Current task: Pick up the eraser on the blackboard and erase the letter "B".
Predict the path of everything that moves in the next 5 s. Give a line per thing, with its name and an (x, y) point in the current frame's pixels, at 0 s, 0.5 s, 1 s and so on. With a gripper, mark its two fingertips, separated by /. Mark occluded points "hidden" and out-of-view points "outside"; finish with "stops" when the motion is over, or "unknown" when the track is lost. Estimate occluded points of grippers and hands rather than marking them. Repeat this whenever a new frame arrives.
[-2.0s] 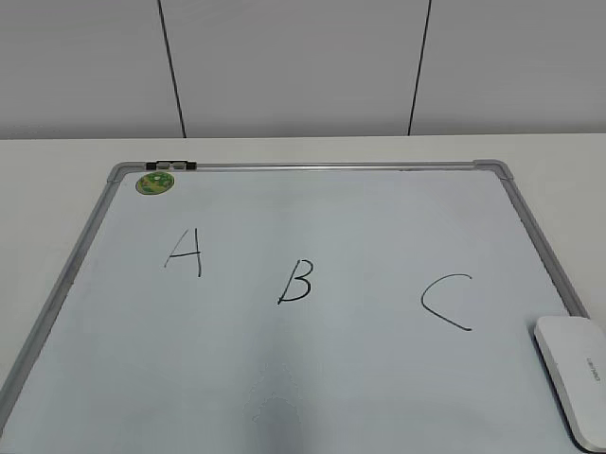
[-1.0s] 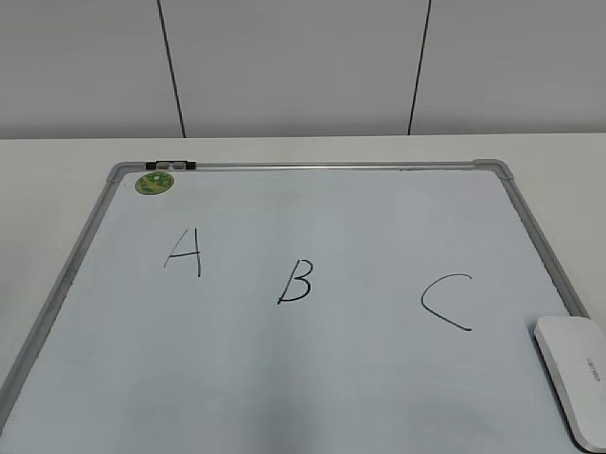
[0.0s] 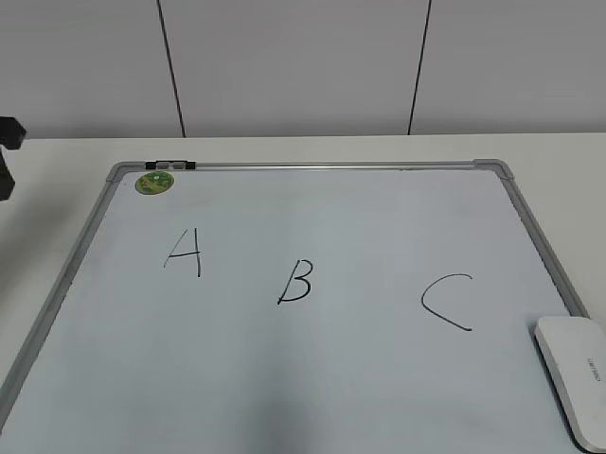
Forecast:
robot's left gripper: (30, 170)/(54, 170) (70, 186)/(91, 186) (85, 229)/(104, 230) (95, 249)/(114, 249) (100, 251)/(116, 251) (109, 250)/(111, 250) stops
robot's right gripper: outside outside outside outside outside outside outside outside (604, 391)/outside (562, 368)/outside (563, 369)/outside

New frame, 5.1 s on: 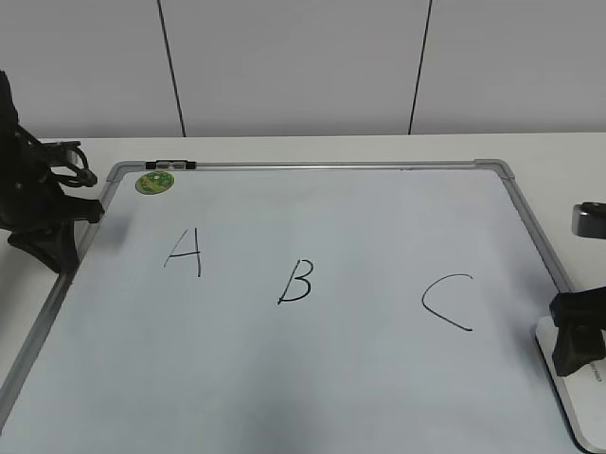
white eraser: (583, 382) (583, 382) (571, 368) (541, 332) (510, 297) (442, 265) (373, 252) (354, 268) (320, 284) (275, 313) (280, 276)
robot's right gripper: (563, 370)/outside (552, 381)/outside (560, 382)/outside (556, 378)/outside (517, 294)/(573, 296) (392, 251)/(435, 241) (344, 252)/(383, 241) (329, 270)/(368, 256) (294, 288)/(333, 269) (237, 328)/(278, 304) (249, 265)/(294, 246)

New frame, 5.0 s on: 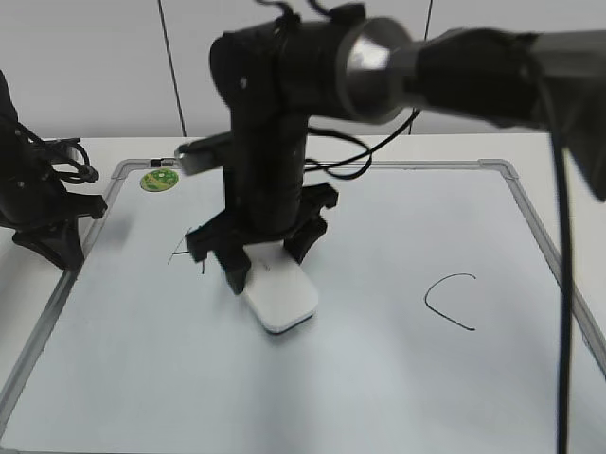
white eraser: (271, 285) (380, 184) (518, 224) (557, 244) (550, 270) (547, 268) stops
robot's left gripper: (115, 248)/(119, 247) (114, 248)/(119, 248) (110, 252)/(114, 252) (109, 253)/(113, 253) (109, 253)/(113, 253) (109, 253)/(113, 253) (109, 253)/(113, 253) (109, 253)/(113, 253) (81, 223)/(120, 222) (61, 197)/(106, 195) (17, 180)/(69, 180)
robot's right gripper: (243, 279)/(287, 258) (352, 181)/(397, 170) (489, 224)/(541, 217) (531, 240)/(585, 238) (522, 266)/(572, 268) (519, 268)/(567, 269) (517, 266)/(565, 266) (509, 251)/(565, 252) (507, 224)/(563, 226) (527, 200)/(578, 201) (544, 240)/(603, 238)

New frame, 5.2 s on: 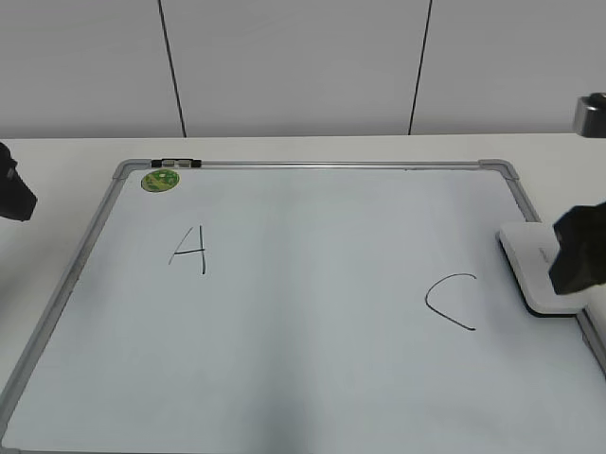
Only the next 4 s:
robot's left gripper: (22, 179)/(75, 183) outside outside outside outside outside outside outside outside
robot's right gripper: (558, 282)/outside outside outside outside outside outside outside outside outside

